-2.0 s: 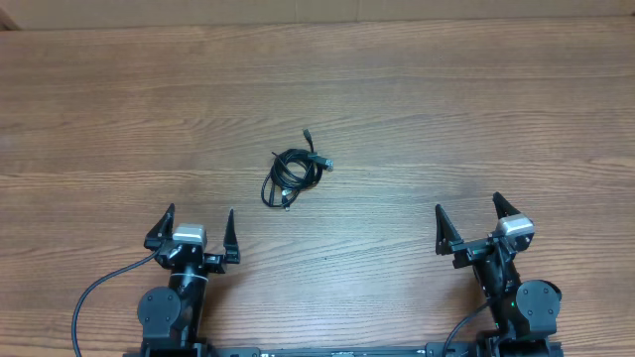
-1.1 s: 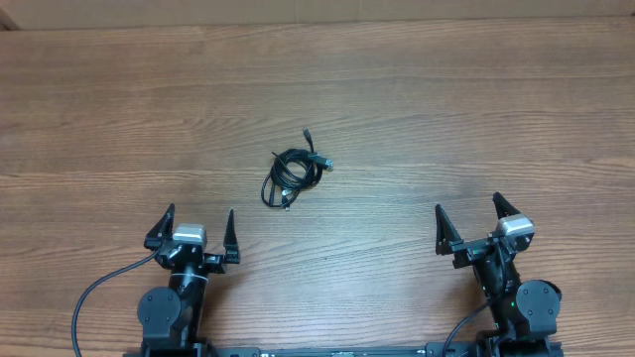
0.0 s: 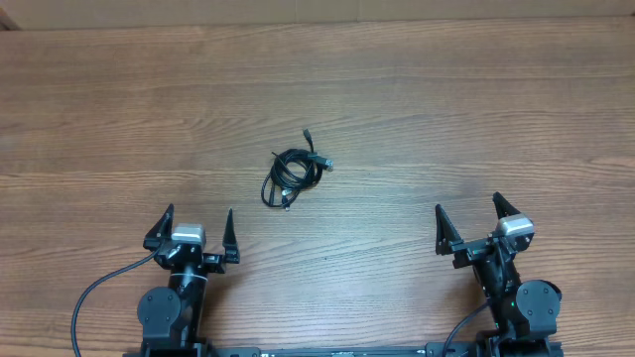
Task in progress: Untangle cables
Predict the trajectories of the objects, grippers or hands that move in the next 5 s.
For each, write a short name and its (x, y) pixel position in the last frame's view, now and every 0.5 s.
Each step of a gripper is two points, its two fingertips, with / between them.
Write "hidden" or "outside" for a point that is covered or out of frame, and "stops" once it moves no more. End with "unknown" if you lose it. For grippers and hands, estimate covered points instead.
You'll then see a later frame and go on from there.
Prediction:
tangled black cable bundle: (295, 173) (295, 173) (295, 173) (295, 173) (295, 173) (295, 173) (296, 174) (297, 176) (306, 172) (325, 175) (332, 177)
robot's left gripper: (175, 207)/(229, 211) (167, 211)/(222, 210) (168, 180)/(222, 180) (191, 154)/(241, 155) (213, 147)/(261, 148) (219, 142)/(261, 135) (257, 165)/(291, 162) (279, 172)/(285, 172) (291, 169)/(291, 169) (310, 159)/(310, 159) (320, 167)/(320, 168)
robot's right gripper: (441, 206)/(492, 195) (441, 206)/(492, 195) (441, 206)/(493, 195) (442, 206)/(493, 195) (442, 206)/(493, 195) (442, 206)/(493, 195) (442, 206)/(493, 195) (442, 206)/(493, 195) (442, 206)/(493, 195) (438, 208)/(484, 202) (442, 209)/(487, 211)

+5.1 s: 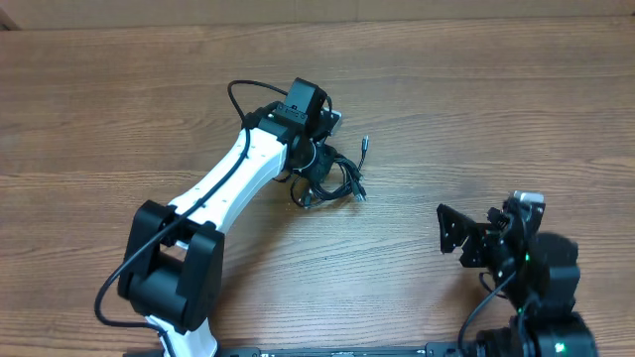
tangled black cable bundle: (331, 178) (350, 166) (378, 173) (386, 176) (386, 176) (384, 176) (390, 176) (394, 174) (389, 169) (384, 163) (377, 161)
robot's left gripper: (319, 165)/(319, 165) (331, 154)/(332, 155) (368, 160)/(369, 161) (376, 163)/(377, 163) (378, 164)/(378, 164) (373, 161)/(373, 161) (371, 158)/(371, 158) (390, 162)/(390, 162) (394, 163)/(394, 163) (383, 154)/(383, 154) (358, 145)/(358, 145)
robot's right gripper: (442, 207)/(487, 211) (432, 174)/(476, 183) (412, 168)/(424, 170) (420, 173)/(427, 175) (438, 191)/(438, 191) (436, 207)/(455, 215) (437, 166)/(459, 167) (416, 174)/(435, 170) (422, 173)/(426, 172) (431, 174)/(431, 174) (460, 171)/(469, 173)

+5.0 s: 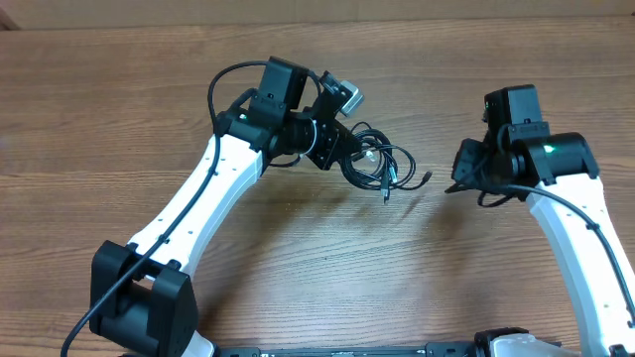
tangled black cable bundle: (377, 161) (375, 164) (388, 173) (386, 172) (380, 169) (381, 169) (389, 170) (386, 171) (377, 172) stops
robot's left gripper: (358, 145)/(358, 145) (361, 149)/(361, 149) (375, 155)/(375, 155) (373, 152)/(373, 152) (365, 149)/(365, 149) (376, 149)/(376, 149) (381, 150)/(381, 150) (376, 148)/(377, 148) (374, 146)/(374, 146) (380, 149)/(380, 149) (382, 147)/(382, 147)
robot's right gripper: (460, 171)/(469, 173) (411, 170)/(428, 169) (415, 169)/(420, 168) (456, 182)/(458, 182) (413, 170)/(440, 172) (402, 173)/(418, 172) (412, 171)/(413, 171) (460, 182)/(460, 182) (423, 175)/(438, 177) (408, 168)/(420, 166) (415, 168)/(415, 168)

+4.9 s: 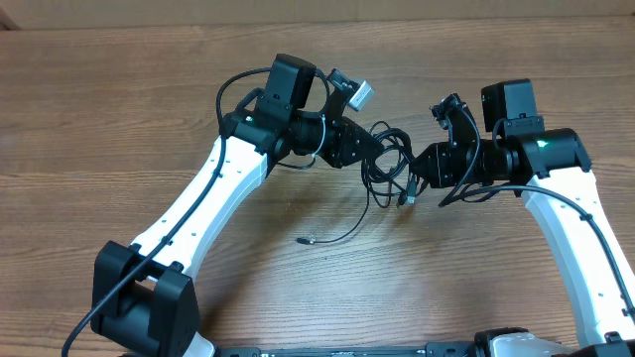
tangled black cable bundle: (380, 176) (382, 172) (388, 167) (390, 169) (396, 160) (355, 170) (340, 169) (342, 168) (343, 167) (357, 154) (375, 141)
robot's left gripper: (381, 148)/(381, 148) (383, 146)/(383, 146) (390, 142)/(390, 142) (375, 145)/(375, 146) (369, 145)/(369, 145) (342, 149)/(342, 149) (298, 140)/(314, 144) (303, 157)/(328, 163) (320, 155)/(333, 158) (344, 137)/(344, 137) (361, 126)/(361, 126)
robot's right gripper: (413, 167)/(415, 167) (412, 172)/(426, 170) (418, 167)/(419, 166) (438, 177)/(438, 177) (474, 179)/(474, 179) (462, 181)/(472, 184) (457, 179)/(477, 186) (456, 179)/(478, 187) (456, 179)/(478, 187) (424, 154)/(453, 164) (410, 153)/(439, 160)

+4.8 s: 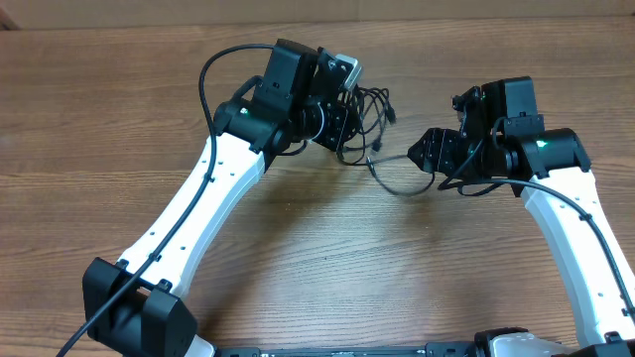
tangled black cable bundle: (371, 136) (381, 149) (362, 154) (342, 159) (339, 156) (329, 147) (324, 147) (317, 161) stops
robot's left gripper: (356, 121)/(356, 121) (371, 136)/(371, 136) (326, 142)/(326, 142) (322, 129)/(322, 129) (318, 125)/(319, 125) (303, 119)/(303, 119) (291, 116)/(312, 122) (286, 111)/(333, 133) (291, 116)/(291, 116) (264, 112)/(264, 112) (239, 114)/(291, 115)
robot's right gripper: (413, 154)/(441, 161) (406, 144)/(436, 150) (420, 171)/(453, 179) (431, 177)/(467, 184) stops

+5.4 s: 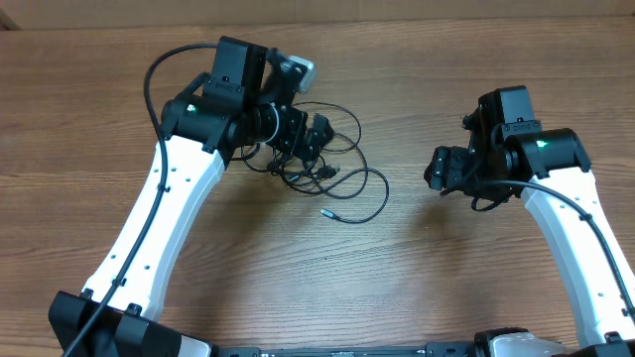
tangled black cable bundle: (316, 164) (316, 164) (316, 164) (316, 164) (316, 164) (316, 164) (316, 164) (316, 163) (318, 155) (318, 129) (314, 107)
robot's left gripper: (287, 116)/(330, 135) (323, 98)/(353, 135) (305, 93)/(342, 124) (259, 103)/(295, 117) (253, 120)/(286, 129) (254, 127)/(292, 135) (261, 135)/(292, 140) (280, 125)/(281, 126) (284, 123)/(284, 123) (283, 47)/(283, 47) (318, 49)/(318, 49)
robot's right gripper: (429, 176)/(469, 185) (429, 177)/(469, 185) (429, 178)/(470, 186) (429, 178)/(470, 186) (429, 178)/(470, 186) (429, 178)/(470, 186) (429, 180)/(470, 188) (429, 179)/(470, 188) (428, 178)/(471, 187) (398, 144)/(435, 152) (348, 139)/(381, 136)

